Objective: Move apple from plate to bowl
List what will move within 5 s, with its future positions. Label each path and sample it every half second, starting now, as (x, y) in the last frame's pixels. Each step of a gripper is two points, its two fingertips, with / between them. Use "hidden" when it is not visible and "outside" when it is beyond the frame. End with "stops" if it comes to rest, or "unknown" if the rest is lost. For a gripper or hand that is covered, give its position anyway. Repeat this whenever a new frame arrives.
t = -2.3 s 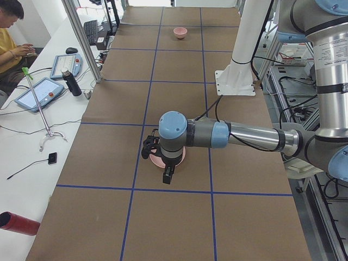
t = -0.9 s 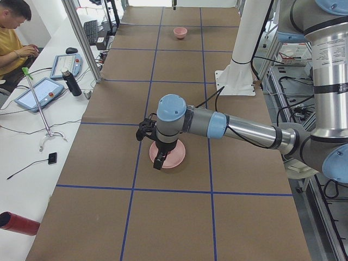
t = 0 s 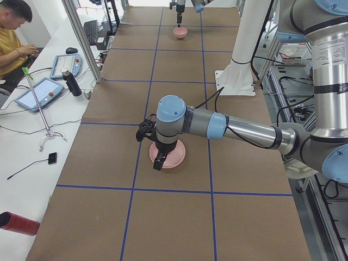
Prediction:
small pink bowl: (180, 33) (180, 33) (179, 34) (169, 37) (169, 52) (170, 66) (173, 75) stops
left gripper: (157, 170)/(162, 160) (157, 171)/(162, 161) (158, 171)/(162, 162) (158, 171)/(162, 162) (158, 172)/(162, 162) (158, 172)/(162, 163) (157, 172)/(162, 162) (155, 169)/(160, 160) (154, 167)/(159, 158) (153, 160)/(158, 151) (154, 150)/(158, 142)
right gripper: (179, 28)/(179, 26) (179, 29)/(179, 27) (178, 30)/(178, 28) (169, 34)/(169, 32) (170, 48)/(170, 47) (171, 62)/(172, 60) (174, 69)/(175, 68) (167, 61)/(168, 59) (160, 53)/(161, 50) (158, 36)/(159, 32) (159, 12)/(159, 9)

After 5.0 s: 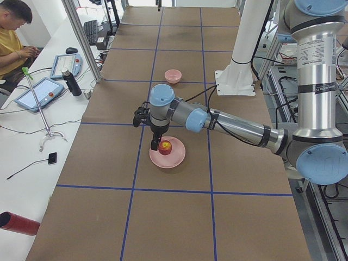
red and yellow apple: (165, 147) (165, 147) (165, 147) (165, 146) (166, 145) (166, 140) (166, 116) (166, 91) (166, 70) (170, 72) (172, 74)
left gripper: (154, 150)/(158, 141) (158, 151)/(161, 143) (161, 153)/(165, 144) (162, 152)/(165, 144) (162, 151)/(166, 142) (162, 147)/(166, 138) (163, 121)/(166, 114) (165, 95)/(166, 89) (166, 74)/(166, 68) (170, 76)/(170, 71) (171, 77)/(171, 71)

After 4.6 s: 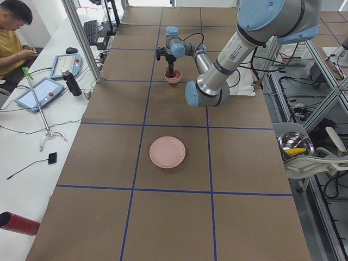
left gripper: (171, 77)/(171, 71) (171, 77)/(172, 71) (171, 77)/(172, 72) (165, 91)/(167, 87) (155, 117)/(158, 115) (148, 143)/(151, 142) (158, 172)/(161, 165) (160, 180)/(163, 171) stops

